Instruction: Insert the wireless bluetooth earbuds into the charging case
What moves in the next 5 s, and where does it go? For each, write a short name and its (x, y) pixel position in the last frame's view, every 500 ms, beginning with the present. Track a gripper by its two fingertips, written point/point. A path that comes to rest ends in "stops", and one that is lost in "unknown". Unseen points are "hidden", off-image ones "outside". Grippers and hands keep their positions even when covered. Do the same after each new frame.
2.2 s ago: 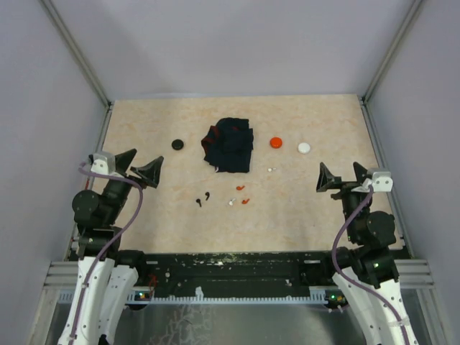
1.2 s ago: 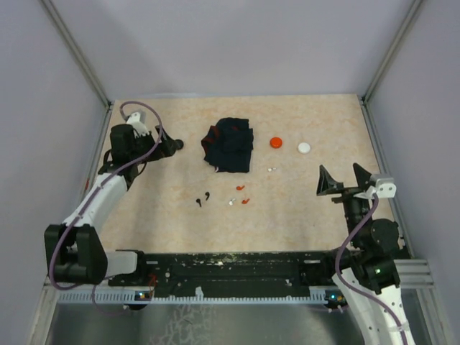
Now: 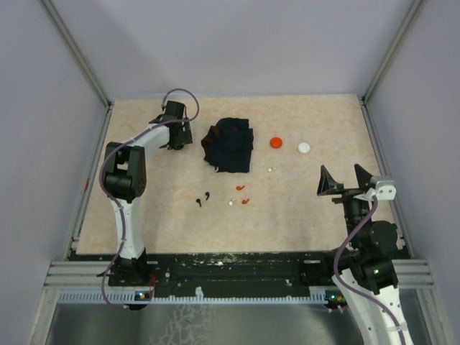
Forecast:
black round charging case: (178, 144) (178, 144) hidden hidden hidden hidden (240, 162) (243, 166) (244, 166) (244, 168) (247, 171)
robot's left gripper: (167, 146)/(186, 142) (171, 146)/(184, 144) (170, 151)/(182, 150) (182, 143)/(194, 147) (202, 138)/(211, 149) (226, 149)/(230, 164) (242, 158)/(243, 173) (247, 161)/(246, 176) (248, 162)/(247, 177) (247, 161)/(247, 179) (231, 152)/(238, 176)
robot's right gripper: (323, 164)/(355, 163) (323, 164)/(356, 163) (321, 165)/(353, 163) (299, 167)/(327, 159) (276, 173)/(299, 165) (264, 173)/(279, 164) (254, 171)/(263, 161) (246, 173)/(252, 165) (244, 174)/(248, 168) stops

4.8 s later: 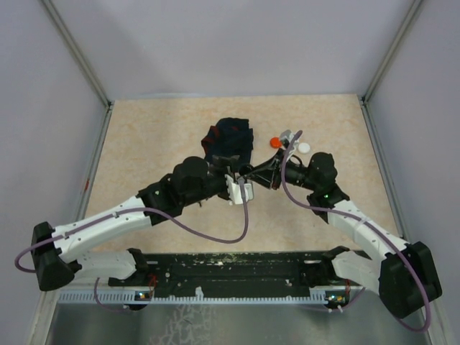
black round charging case: (246, 170) (247, 171) (245, 172) (244, 173) (243, 173) (241, 175) (244, 182) (248, 180) stops
robot's left gripper: (239, 157)/(243, 180) (223, 148)/(232, 172) (237, 157)/(242, 177) (239, 160)/(243, 175) (237, 158)/(241, 171) (233, 153)/(239, 166) (221, 150)/(231, 164) (200, 165)/(215, 171) (187, 193)/(202, 194) (190, 200)/(201, 201) (194, 199)/(201, 200)
robot's right gripper: (246, 174)/(248, 171) (248, 174)/(250, 171) (246, 174)/(247, 170) (244, 177)/(244, 173) (243, 178)/(243, 174) (241, 181)/(241, 177) (244, 187)/(244, 183) (247, 186)/(248, 181) stops

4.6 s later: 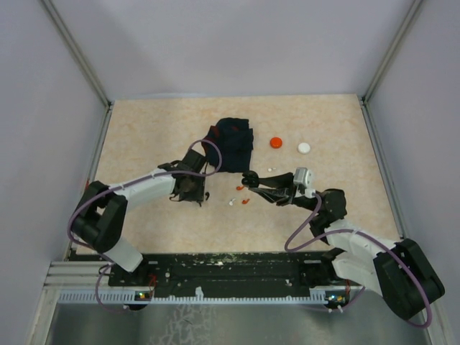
black round charging case: (250, 180) (251, 179) (252, 179) (251, 179) (250, 178) (250, 171) (252, 165) stops
robot's left gripper: (191, 200)/(201, 200) (195, 199)/(201, 200) (197, 200)/(200, 200) (197, 194)/(200, 194) (209, 168)/(212, 169) (222, 154)/(225, 155) (232, 153)/(235, 154) (245, 159)/(248, 160) (247, 157)/(250, 159) stops
robot's right gripper: (250, 185)/(251, 180) (250, 184)/(252, 179) (251, 184)/(252, 180) (250, 185)/(252, 180) (248, 185)/(250, 180) (250, 175)/(252, 171) (251, 170)/(253, 165) stops

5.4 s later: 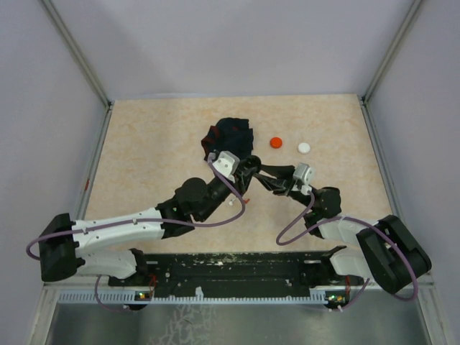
robot's left gripper: (248, 161)/(257, 167) (236, 159)/(253, 171) (204, 162)/(222, 167) (196, 183)/(213, 184) (200, 192)/(211, 193) (206, 192)/(209, 193) (205, 195)/(210, 196) (196, 197)/(205, 200) (195, 196)/(204, 198) (203, 192)/(209, 193) (202, 193)/(207, 195)

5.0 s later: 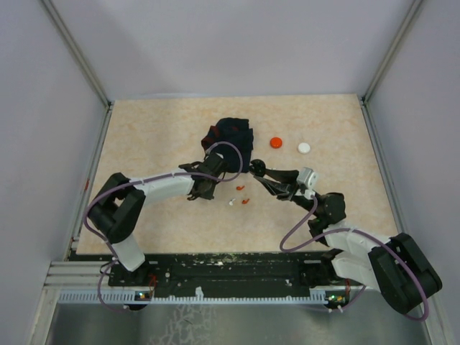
robot's left gripper: (201, 193)/(207, 195) (201, 194)/(206, 195) (201, 195)/(206, 196) (201, 198)/(206, 199) (203, 198)/(205, 198) (206, 184)/(209, 184) (220, 162)/(222, 163) (233, 160)/(234, 161) (250, 169)/(251, 170) (250, 167)/(252, 167) (246, 165)/(248, 166)
robot's right gripper: (256, 173)/(258, 169) (256, 173)/(258, 169) (256, 173)/(258, 169) (256, 173)/(258, 169) (256, 174)/(259, 170) (256, 175)/(258, 171) (254, 176)/(257, 172) (250, 175)/(252, 170) (247, 174)/(250, 170) (247, 173)/(249, 169) (247, 169)/(250, 164)

